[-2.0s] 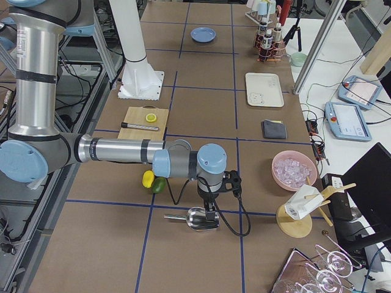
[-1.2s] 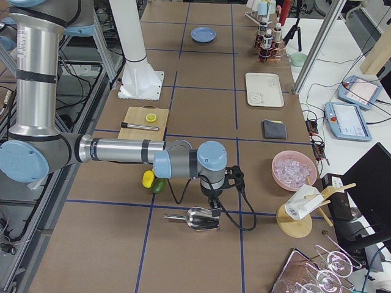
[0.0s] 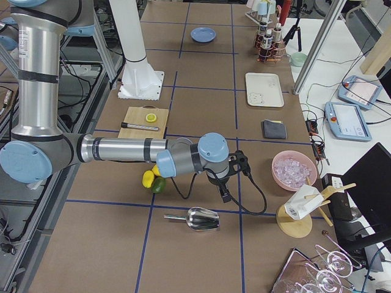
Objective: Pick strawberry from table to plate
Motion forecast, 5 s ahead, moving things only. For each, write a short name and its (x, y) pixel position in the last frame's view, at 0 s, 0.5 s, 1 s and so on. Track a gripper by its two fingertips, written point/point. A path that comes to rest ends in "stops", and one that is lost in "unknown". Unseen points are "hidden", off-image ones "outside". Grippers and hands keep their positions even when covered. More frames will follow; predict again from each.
blue plate: (203, 35) (203, 35) (203, 35) (203, 35) (203, 35) (203, 35) (202, 35) (204, 52) (206, 70) (206, 79) (205, 84)
robot's left gripper: outside (223, 9)/(217, 13) (215, 20)/(211, 23) (210, 25)/(208, 28) (207, 29)/(204, 31) (205, 32)/(204, 32) (205, 32)/(205, 32) (207, 42)/(207, 42) (210, 65)/(210, 66) (208, 76)/(208, 77) (207, 78)/(207, 78)
robot's right gripper: (217, 177)/(225, 197) (216, 178)/(223, 198) (214, 179)/(221, 200) (213, 180)/(220, 201) stops

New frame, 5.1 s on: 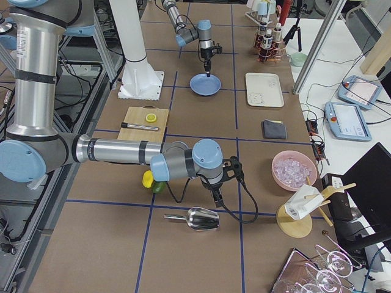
robot's left gripper: (207, 78)/(207, 79) (206, 79)/(206, 79) (211, 72)/(209, 76) (231, 38)/(225, 44) (237, 6)/(231, 12) outside/(216, 0) stops
robot's right gripper: (212, 181)/(218, 202) (212, 181)/(219, 201) (217, 175)/(225, 195) (223, 161)/(232, 180) (221, 138)/(227, 156) (215, 131)/(221, 148) (211, 136)/(217, 153) (204, 145)/(208, 160) (204, 153)/(208, 167) (205, 155)/(209, 166) (205, 156)/(208, 166)

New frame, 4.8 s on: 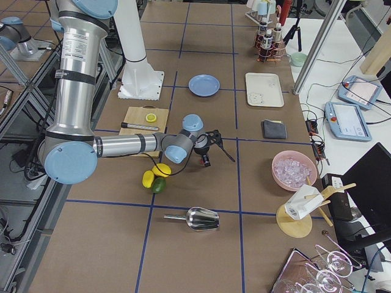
red strawberry: (203, 161) (204, 154) (205, 146) (210, 106) (209, 85) (207, 84) (205, 85) (205, 85) (205, 85) (205, 85) hidden
robot's right gripper: (205, 156)/(208, 166) (204, 157)/(207, 165) (205, 143)/(207, 148) (211, 102)/(212, 106) (210, 82)/(210, 86) (208, 83)/(208, 86) (206, 84)/(206, 87) (206, 84)/(206, 87) (206, 85)/(206, 88) (206, 83)/(206, 87) (211, 78)/(210, 87)

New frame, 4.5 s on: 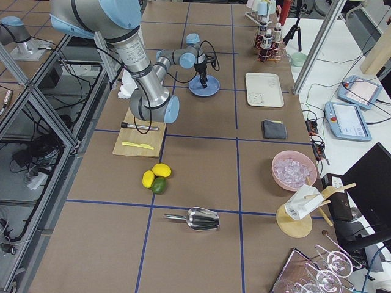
robot's right gripper: (206, 83)/(206, 87) (210, 78)/(210, 87) (231, 89)/(233, 99) (245, 126)/(251, 139) (229, 173)/(236, 192) (207, 208)/(210, 232) (208, 204)/(209, 228) (211, 197)/(213, 220) stops

